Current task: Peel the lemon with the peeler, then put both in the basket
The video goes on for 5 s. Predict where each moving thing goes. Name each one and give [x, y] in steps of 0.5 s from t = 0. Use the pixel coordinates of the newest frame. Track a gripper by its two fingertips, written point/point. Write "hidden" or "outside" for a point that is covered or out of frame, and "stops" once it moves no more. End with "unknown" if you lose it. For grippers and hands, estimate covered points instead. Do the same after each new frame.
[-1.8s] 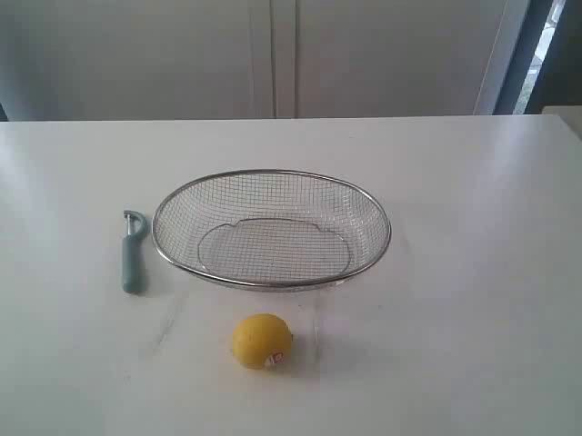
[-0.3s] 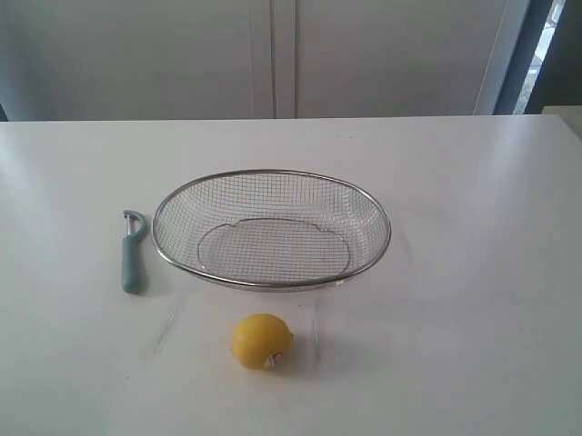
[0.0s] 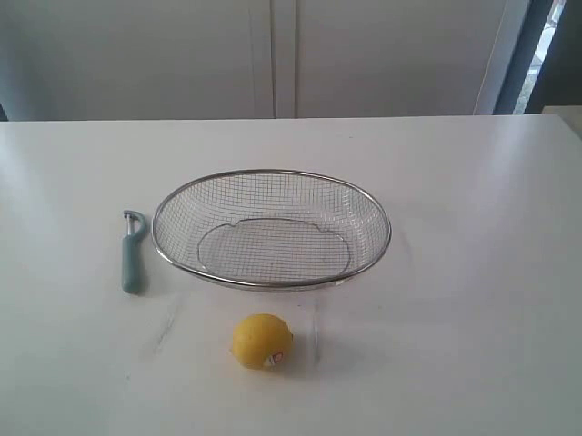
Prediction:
robot's right gripper: outside outside outside outside outside outside [558, 115]/[558, 116] [419, 118]/[419, 118] [310, 146]/[310, 146] [222, 179]/[222, 179] [156, 196]/[156, 196]

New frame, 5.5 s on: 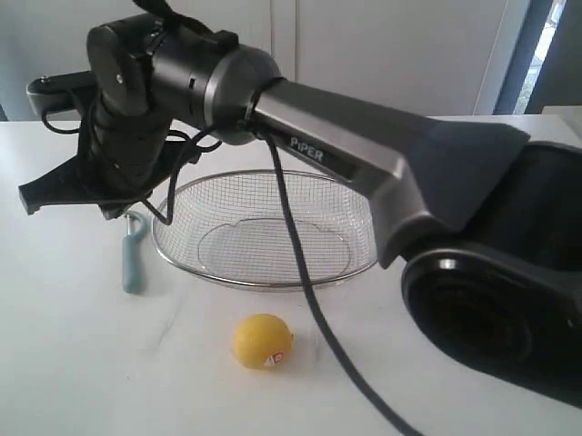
teal peeler: [134, 252] [134, 252] [134, 252] [134, 252] [134, 252] [134, 252] [134, 252] [134, 252] [130, 248] [125, 243] [140, 216]
robot's right gripper: [106, 208]/[106, 208] [79, 207]/[79, 207] [99, 202]/[99, 202] [121, 233]/[121, 233] [109, 242]/[128, 237] [105, 249]/[136, 241] [112, 266]/[142, 257] [118, 266]/[140, 259] [123, 269]/[145, 262] [108, 256]/[131, 249] [85, 229]/[111, 219]

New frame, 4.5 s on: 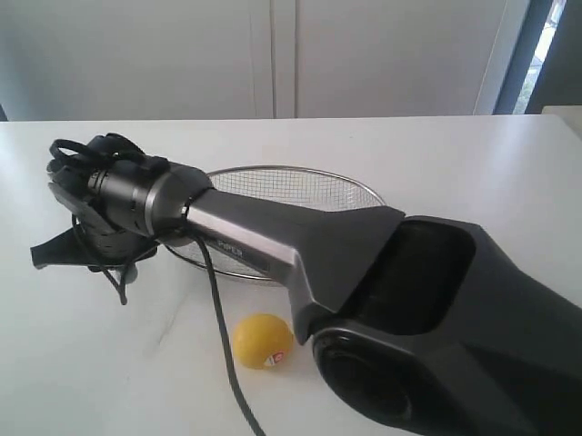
teal peeler: [125, 243] [140, 216] [155, 190] [189, 177] [236, 174] [301, 174] [393, 176] [485, 179] [486, 197] stops
robot's right gripper: [108, 256]/[131, 249] [85, 229]/[111, 219] [132, 200]/[157, 189] [154, 179]/[179, 173] [200, 185]/[224, 179] [298, 174]/[322, 170] [406, 174]/[431, 172] [473, 196]/[501, 195] [476, 215]/[504, 214] stops

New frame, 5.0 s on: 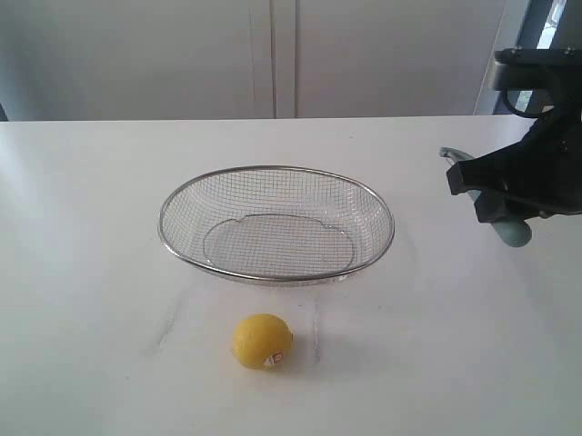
robot's left gripper: outside outside outside outside outside outside outside outside [101, 315]/[104, 317] [195, 301]/[197, 304] [233, 303]/[249, 350]

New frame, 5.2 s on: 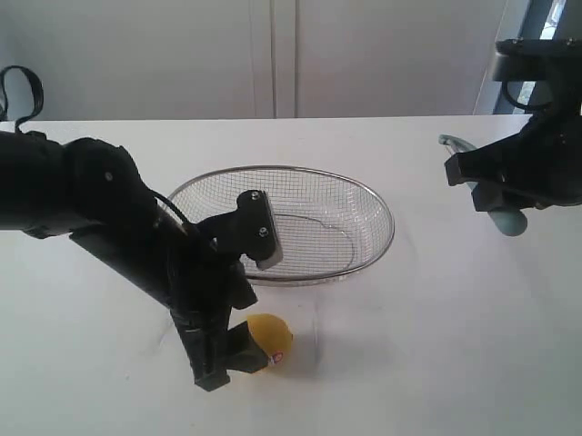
teal peeler: [485, 186] [485, 187] [483, 188] [481, 193] [481, 195] [481, 197] [481, 198] [482, 199] [482, 199] [463, 199] [418, 199]
yellow lemon with sticker: [262, 341] [262, 341] [264, 338] [263, 324] [262, 290] [261, 256] [256, 210] [242, 150] [227, 116] [228, 107] [229, 109]
robot's left gripper: [249, 306]/[266, 369] [255, 321]/[269, 382] [256, 324]/[268, 378] [256, 322]/[271, 374] [257, 266]/[282, 318] [252, 233]/[278, 288] [250, 200]/[282, 251] [226, 152]/[260, 189] [219, 110]/[239, 144] [239, 107]/[246, 154] [238, 106]/[247, 152]
robot's right gripper: [475, 204]/[502, 203] [475, 204]/[503, 204] [474, 204]/[501, 203] [472, 209]/[499, 209] [471, 212]/[499, 212] [472, 214]/[499, 214] [472, 216]/[500, 216] [472, 216]/[500, 216] [472, 216]/[500, 216] [459, 213]/[485, 215] [425, 236]/[449, 238]

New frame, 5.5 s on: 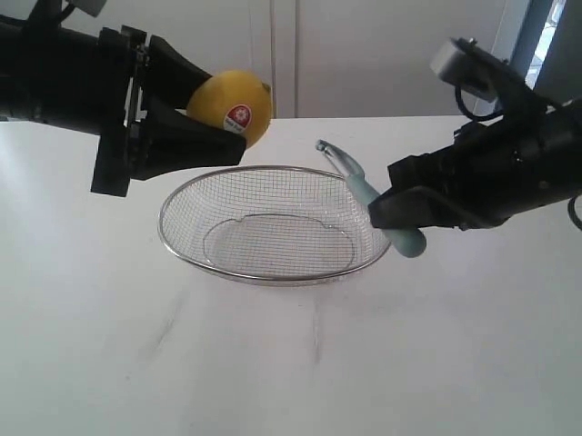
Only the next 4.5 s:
teal peeler: [374, 199] [348, 184] [323, 158] [303, 146] [300, 132] [306, 112] [315, 91] [313, 128] [300, 136] [307, 104]
yellow lemon with sticker: [229, 111] [229, 111] [231, 69] [233, 59] [233, 60] [234, 62] [234, 61] [233, 60] stops
robot's left gripper: [235, 108]/[245, 155] [235, 109]/[245, 155] [234, 73]/[255, 102] [236, 70]/[256, 99] [237, 71]/[257, 100] [237, 71]/[257, 101] [236, 70]/[257, 100] [236, 70]/[257, 100] [231, 66]/[254, 95] [231, 66]/[254, 95]
robot's right gripper: [372, 217]/[392, 219] [348, 205]/[367, 211] [322, 170]/[340, 181] [298, 153]/[312, 171] [296, 141]/[309, 161] [298, 112]/[310, 134] [305, 99]/[318, 119] [307, 141]/[322, 157] [295, 156]/[309, 174] [304, 109]/[317, 131]

